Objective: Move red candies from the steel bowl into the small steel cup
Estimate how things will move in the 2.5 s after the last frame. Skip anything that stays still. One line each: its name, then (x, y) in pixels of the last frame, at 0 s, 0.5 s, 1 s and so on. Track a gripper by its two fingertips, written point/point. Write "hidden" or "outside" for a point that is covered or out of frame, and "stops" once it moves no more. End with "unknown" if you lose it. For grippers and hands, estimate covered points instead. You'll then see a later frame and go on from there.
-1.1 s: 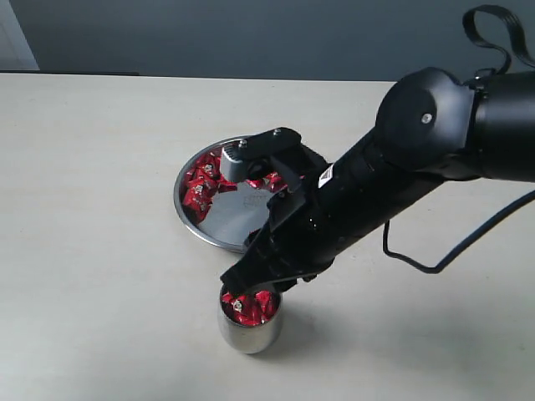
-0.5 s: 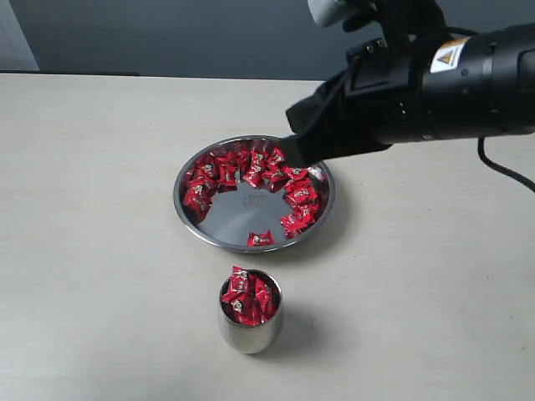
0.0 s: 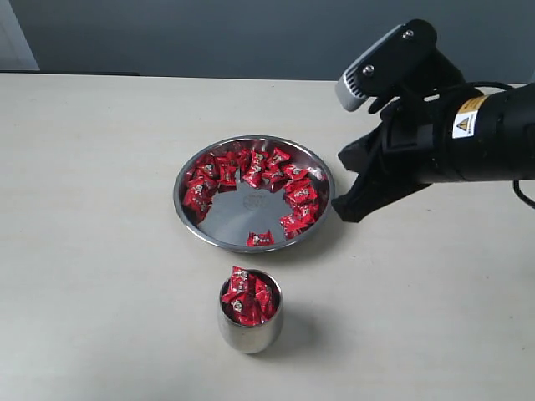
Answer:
robot's right gripper: (344, 157)/(345, 157) (488, 183)/(488, 183) outside outside stops

